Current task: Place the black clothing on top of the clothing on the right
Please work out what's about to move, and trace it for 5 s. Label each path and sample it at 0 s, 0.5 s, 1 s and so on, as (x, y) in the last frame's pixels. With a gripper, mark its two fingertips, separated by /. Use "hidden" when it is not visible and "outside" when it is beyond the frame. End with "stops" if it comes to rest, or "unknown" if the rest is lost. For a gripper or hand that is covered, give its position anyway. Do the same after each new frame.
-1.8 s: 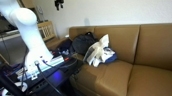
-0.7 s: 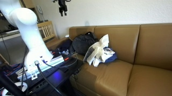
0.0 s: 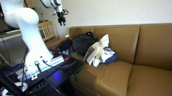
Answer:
gripper: (65, 26)/(62, 26) (65, 27)/(62, 26) (63, 37)/(60, 35) (63, 38)/(61, 36) (63, 38)/(60, 37) (63, 38)/(61, 37) (65, 45)/(63, 44) (64, 39)/(62, 38) (63, 38)/(61, 37) (65, 41)/(63, 40) (65, 42)/(63, 42)

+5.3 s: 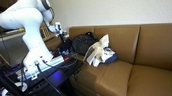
gripper: (65, 43)/(63, 42) (65, 42)/(63, 42) (64, 43)/(62, 43) (63, 43)/(63, 43) (63, 43)/(63, 43) (63, 41)/(63, 41) (65, 43)/(64, 42) (73, 41)/(71, 39) (70, 42)/(67, 39) (70, 43)/(67, 40) (68, 43)/(66, 42)

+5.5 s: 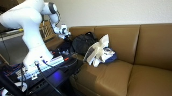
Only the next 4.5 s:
black clothing: (65, 46) (66, 44) (67, 41) (70, 39) (79, 28) (87, 24) (95, 26) (102, 31) (103, 35) (103, 38)
gripper: (68, 44)/(67, 43) (68, 42)/(68, 42) (71, 32)/(71, 32) (73, 29)/(73, 29) (83, 17)/(83, 17) (87, 15)/(87, 15) (105, 12)/(105, 12) (103, 26)/(103, 26) (94, 35)/(94, 35) (98, 38)/(100, 36)

